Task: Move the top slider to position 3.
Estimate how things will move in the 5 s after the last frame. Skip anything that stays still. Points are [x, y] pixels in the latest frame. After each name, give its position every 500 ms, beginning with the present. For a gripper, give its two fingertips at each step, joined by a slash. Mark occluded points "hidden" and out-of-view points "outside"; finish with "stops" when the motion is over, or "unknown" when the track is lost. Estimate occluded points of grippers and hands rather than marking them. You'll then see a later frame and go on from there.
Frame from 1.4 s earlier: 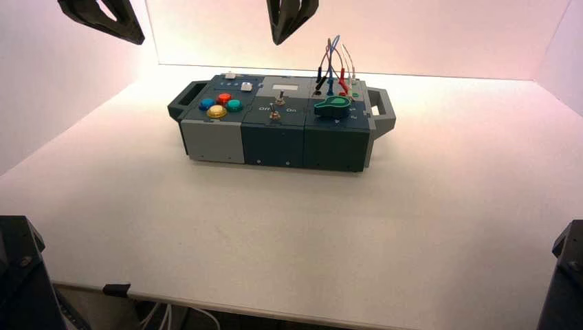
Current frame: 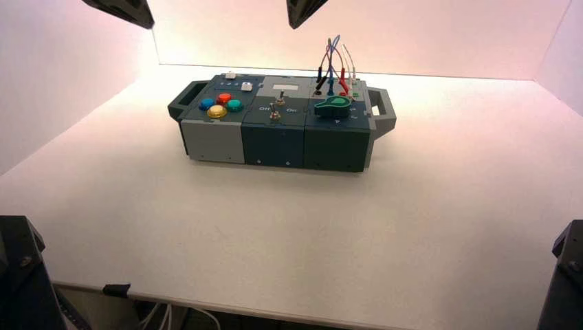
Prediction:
robot's left gripper: [143, 19]/[143, 19] [161, 34]/[161, 34] [185, 49]/[185, 49] [207, 54]/[207, 54] [214, 66]/[214, 66] [221, 69]/[221, 69] [231, 71]/[231, 71] stops
robot's right gripper: [299, 21]/[299, 21] [322, 34]/[322, 34] [327, 45]/[328, 45] [326, 41]/[326, 41] stops

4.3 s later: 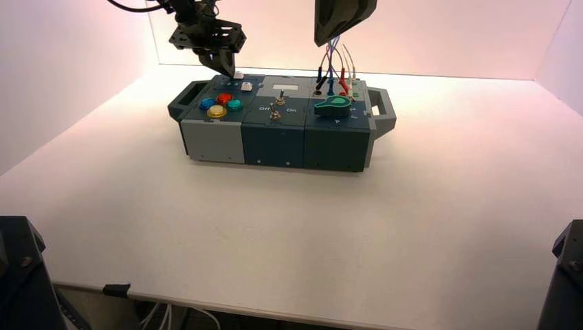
robot's left gripper: [231, 72]/[231, 72] [231, 72]/[231, 72] [231, 72]/[232, 72] [232, 73]/[232, 73] [230, 64]/[230, 64] [230, 55]/[230, 55] [232, 63]/[232, 63] [233, 63]/[233, 63] [231, 65]/[232, 65] [232, 68]/[232, 68] [228, 65]/[229, 65]

